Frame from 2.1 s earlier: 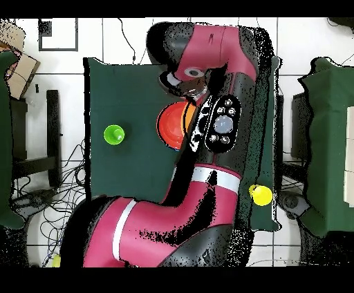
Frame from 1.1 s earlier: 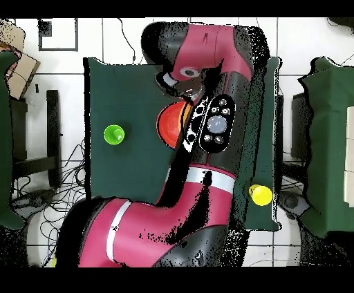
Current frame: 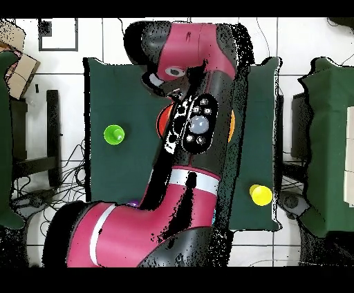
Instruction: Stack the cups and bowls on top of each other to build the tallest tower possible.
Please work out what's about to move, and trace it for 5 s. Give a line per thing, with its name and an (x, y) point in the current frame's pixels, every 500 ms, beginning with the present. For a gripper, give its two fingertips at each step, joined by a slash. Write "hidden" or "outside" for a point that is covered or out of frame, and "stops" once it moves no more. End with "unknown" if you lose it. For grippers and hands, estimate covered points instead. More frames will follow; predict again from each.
orange bowl: (201, 122) (199, 122) (201, 128) (201, 135) (200, 137) (199, 134) (197, 133) (197, 131) (197, 129) (196, 127) (196, 125)
gripper: (188, 103)/(188, 103) (184, 103)/(184, 103) (187, 108)/(187, 108) (186, 115)/(186, 115) (185, 117)/(185, 117) (183, 116)/(183, 116) (181, 114)/(181, 114) (182, 111)/(182, 111) (182, 108)/(182, 108) stops

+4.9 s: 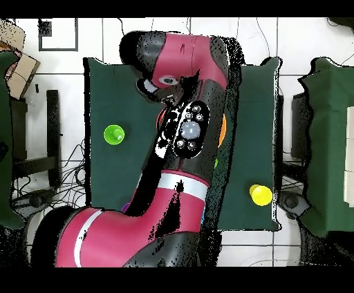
orange bowl: (196, 125) (196, 124) (195, 122) (195, 122) (194, 122) (192, 122) (189, 122) (186, 121) (185, 122) (183, 123) (181, 124)
gripper: (180, 107)/(180, 107) (181, 104)/(181, 104) (182, 101)/(182, 101) (182, 101)/(182, 101) (182, 103)/(182, 103) (181, 103)/(181, 103) (180, 100)/(180, 100) (179, 100)/(179, 100) stops

